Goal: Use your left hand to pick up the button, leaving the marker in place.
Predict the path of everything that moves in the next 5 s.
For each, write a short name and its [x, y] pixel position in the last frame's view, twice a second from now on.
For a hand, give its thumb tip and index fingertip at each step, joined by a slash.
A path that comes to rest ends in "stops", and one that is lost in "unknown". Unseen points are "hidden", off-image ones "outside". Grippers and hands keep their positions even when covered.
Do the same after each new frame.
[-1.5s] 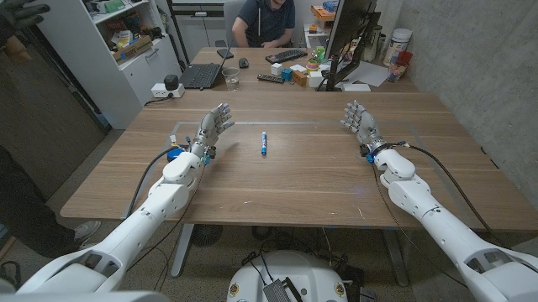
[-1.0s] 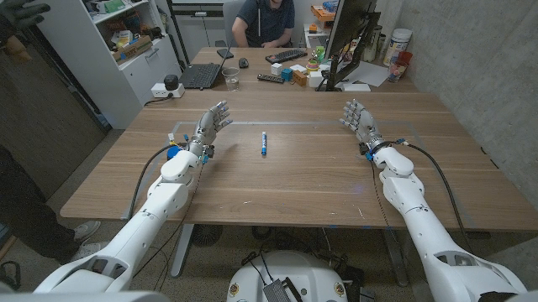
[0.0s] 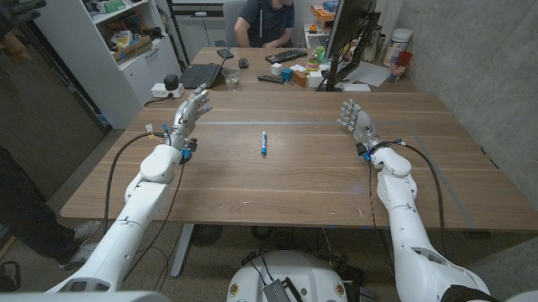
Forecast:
left robot hand: [212, 107]/[205, 84] [203, 91]/[195, 71] [195, 74]/[184, 58] [192, 70]/[176, 47] [188, 71]/[169, 41] [189, 78]/[171, 43] [192, 90]/[177, 58] [193, 104]/[181, 72] [195, 118]/[184, 86] [191, 130]/[182, 102] [188, 140]/[180, 116]

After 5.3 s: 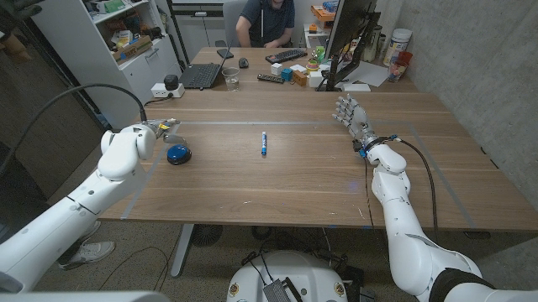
blue round button: [178, 154] [178, 154] [178, 154] [178, 154] [177, 156] [177, 157] [176, 155] [176, 149] [176, 142] [176, 133] [176, 128]
left robot hand: [187, 144]/[180, 122] [189, 150]/[183, 126] [191, 156]/[186, 133] [193, 162]/[187, 139] [192, 163]/[184, 143] [189, 163]/[181, 145] [190, 160]/[180, 142] [190, 151]/[179, 137] [189, 143]/[179, 130] [189, 137]/[179, 122] [188, 132]/[179, 117]

